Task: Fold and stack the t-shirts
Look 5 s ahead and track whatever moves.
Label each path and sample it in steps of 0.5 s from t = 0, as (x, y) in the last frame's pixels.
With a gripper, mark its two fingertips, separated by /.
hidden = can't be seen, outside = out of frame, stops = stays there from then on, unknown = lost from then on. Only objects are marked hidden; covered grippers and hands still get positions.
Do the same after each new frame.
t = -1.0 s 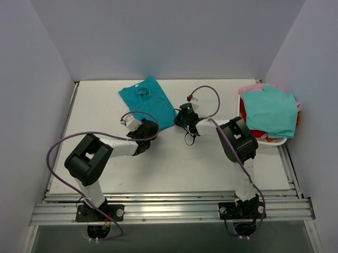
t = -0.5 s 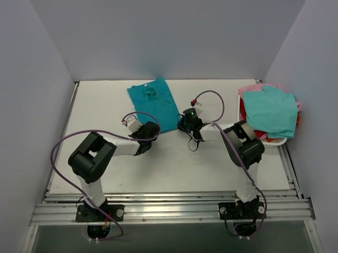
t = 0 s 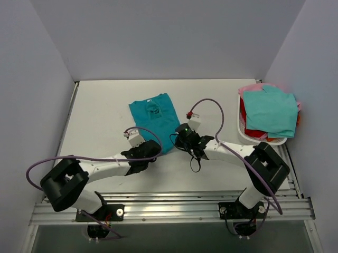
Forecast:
dark teal t-shirt: (156, 124) (155, 125) (154, 125) (154, 119) (153, 116) (153, 114) (153, 114) (153, 114) (144, 99) (115, 97) (97, 96)
left gripper: (153, 154)/(156, 155) (145, 146)/(147, 147) (137, 134)/(140, 136) (133, 112)/(136, 114) (122, 86)/(130, 94) (135, 108)/(146, 117) (145, 126)/(157, 134) (140, 117)/(154, 118) (135, 106)/(139, 109) (105, 99)/(109, 102) (87, 95)/(85, 104)
right gripper: (176, 143)/(177, 146) (167, 133)/(169, 136) (161, 121)/(163, 124) (162, 105)/(164, 107) (161, 97)/(169, 101) (170, 104)/(180, 109) (189, 114)/(199, 120) (189, 116)/(199, 122) (190, 118)/(200, 123) (194, 120)/(203, 126) (195, 121)/(205, 127)

